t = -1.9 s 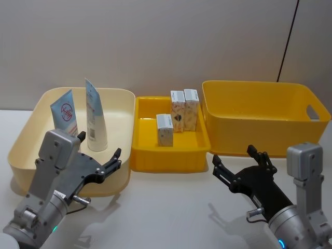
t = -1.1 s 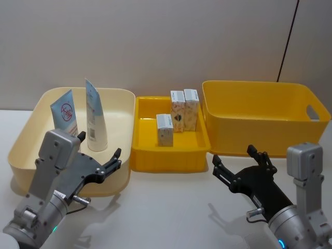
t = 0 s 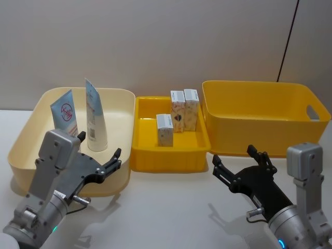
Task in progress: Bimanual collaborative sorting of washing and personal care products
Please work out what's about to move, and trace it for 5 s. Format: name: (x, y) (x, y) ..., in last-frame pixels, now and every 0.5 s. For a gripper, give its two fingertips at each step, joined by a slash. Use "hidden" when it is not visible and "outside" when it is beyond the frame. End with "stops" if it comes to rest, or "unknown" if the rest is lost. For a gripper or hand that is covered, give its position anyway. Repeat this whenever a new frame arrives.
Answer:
robot's left gripper: (84, 130)/(118, 147) (79, 125)/(113, 142) (66, 108)/(101, 125) (48, 107)/(85, 118) (34, 105)/(72, 113) (35, 100)/(71, 109) stops
robot's right gripper: (217, 158)/(250, 148) (217, 158)/(250, 148) (217, 158)/(250, 148) (217, 158)/(250, 148) (217, 158)/(250, 148) (212, 152)/(245, 141) (182, 139)/(213, 128) (153, 143)/(182, 131) (155, 135)/(184, 124) (155, 129)/(185, 120) (151, 127)/(175, 122)

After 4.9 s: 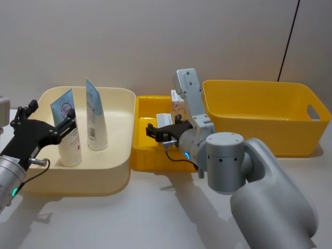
small patterned carton with white top: (164, 130) (162, 129) (160, 127) (164, 109) (186, 66) (224, 51) (263, 36) (261, 92) (244, 112) (241, 113) (241, 113)
robot's right gripper: (151, 127)/(177, 121) (154, 126)/(168, 123) (153, 124)/(167, 121) (157, 100)/(170, 98) (178, 57)/(193, 56) (220, 22)/(236, 20) (260, 20)/(276, 18) (263, 41)/(281, 39) (248, 62)/(279, 57) (246, 68)/(276, 63) (245, 70)/(275, 65)

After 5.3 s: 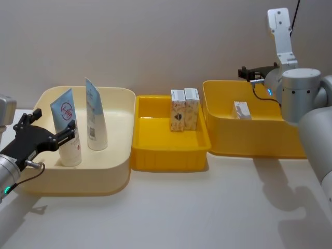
blue and white tube with red logo: (67, 129) (67, 129) (67, 129) (67, 129) (67, 129) (67, 129) (65, 123) (62, 87) (67, 49) (77, 11) (100, 0)
robot's left gripper: (40, 107)/(72, 119) (44, 108)/(74, 121) (45, 109)/(75, 121) (52, 108)/(81, 120) (60, 109)/(79, 117) (65, 111)/(74, 115) (64, 105)/(72, 108) (58, 73)/(67, 77) (58, 25)/(68, 30) outside outside
robot's right gripper: (245, 70)/(275, 65) (245, 70)/(275, 65) (245, 70)/(275, 65) (245, 70)/(275, 65) (245, 70)/(275, 65) (245, 70)/(275, 65) (245, 70)/(275, 65) (245, 70)/(275, 65) (245, 70)/(275, 65) (236, 69)/(266, 63) (222, 71)/(250, 63)

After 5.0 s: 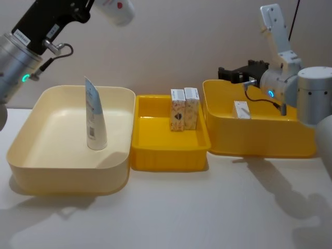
blue and white tube with red logo: (100, 0) (109, 0) (111, 8) (113, 12) (115, 15) (114, 16) (114, 18) (112, 19) (110, 21) stops
robot's right gripper: (222, 71)/(250, 63) (208, 70)/(235, 61) (188, 69)/(214, 55) (169, 80)/(191, 58) (150, 96)/(166, 67) (128, 91)/(141, 59) (131, 79)/(147, 48) (131, 72)/(149, 43) (130, 64)/(148, 35) (125, 56)/(143, 26) (112, 54)/(130, 23)

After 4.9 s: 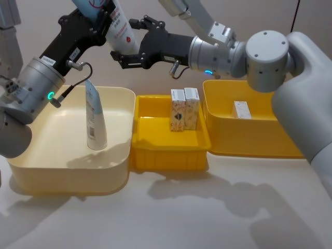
blue and white tube with red logo: (108, 21) (106, 22) (105, 21) (105, 21) (114, 18) (134, 9) (160, 4) (193, 5) (227, 6) (244, 33) (258, 68)
robot's left gripper: outside outside outside outside outside outside/(119, 1) stops
robot's right gripper: (114, 54)/(132, 23) (109, 51)/(125, 23) (109, 47)/(121, 26) (109, 47)/(121, 26) (109, 46)/(121, 26) (125, 38)/(138, 19) (166, 29)/(181, 12) (199, 25)/(217, 13) (224, 32)/(244, 23) (241, 53)/(262, 48) (245, 75)/(275, 70)

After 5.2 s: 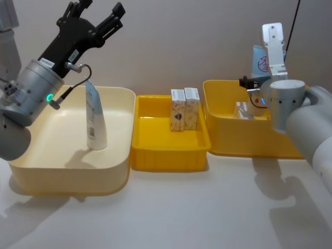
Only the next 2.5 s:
blue and white tube with red logo: (263, 81) (264, 81) (266, 82) (270, 86) (277, 94) (287, 107)
robot's right gripper: (246, 79)/(276, 74) (248, 84)/(277, 80) (250, 74)/(279, 71) (254, 52)/(286, 50) (262, 19)/(297, 17) (267, 2)/(304, 1)

